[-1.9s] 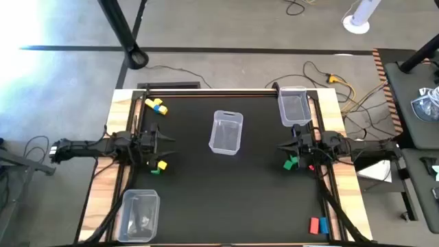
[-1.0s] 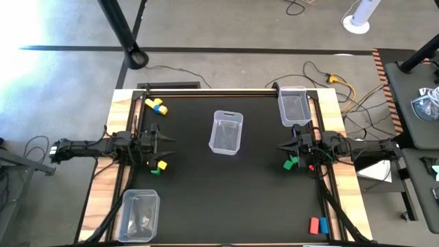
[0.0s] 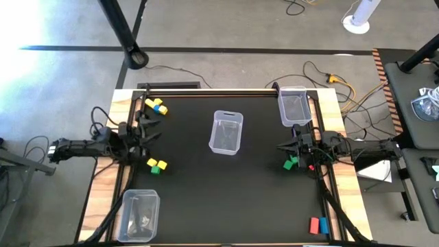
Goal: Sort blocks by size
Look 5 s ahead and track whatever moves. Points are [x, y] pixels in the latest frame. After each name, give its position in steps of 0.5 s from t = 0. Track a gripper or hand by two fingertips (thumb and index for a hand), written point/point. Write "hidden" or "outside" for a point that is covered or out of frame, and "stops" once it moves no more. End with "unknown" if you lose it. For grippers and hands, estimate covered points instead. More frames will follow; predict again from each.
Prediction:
left gripper: [161, 121]/[162, 134] [169, 125]/[170, 136] [169, 109]/[177, 114] [161, 108]/[170, 113] [155, 106]/[166, 111] [154, 105]/[165, 110] [153, 106]/[165, 113] [154, 101]/[165, 108] stops

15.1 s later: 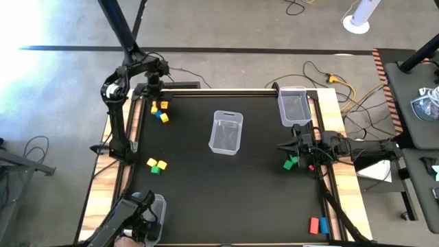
long yellow block: [154, 107] [154, 107] [154, 107] [151, 108] [154, 106] [176, 113] [189, 125] [190, 124] [187, 125] [175, 169] [157, 206]
left gripper: [151, 102]/[159, 105] [151, 102]/[159, 105] [151, 103]/[159, 106] [148, 103]/[156, 105] [150, 101]/[158, 103] [173, 108]/[180, 110] [187, 119]/[193, 122] [189, 119]/[195, 123] [187, 120]/[193, 123] [176, 165]/[178, 171] [160, 202]/[158, 209]
human hand: [124, 237]/[143, 242] [123, 235]/[142, 241] [123, 233]/[141, 241] [120, 234]/[137, 243] [119, 244]/[134, 246] outside outside outside outside outside outside

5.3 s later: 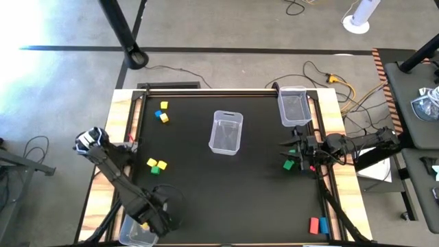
long yellow block: [146, 225] [147, 220] [145, 214] [147, 214] [155, 218] [158, 218] [158, 218] [158, 218] hidden hidden [159, 219]
left gripper: [150, 222]/[145, 228] [149, 216]/[149, 222] [145, 210]/[150, 215] [145, 209]/[151, 215] [150, 208]/[155, 217] [170, 177]/[170, 188] [167, 135]/[172, 142] [158, 104]/[168, 108] [157, 98]/[169, 101] stops

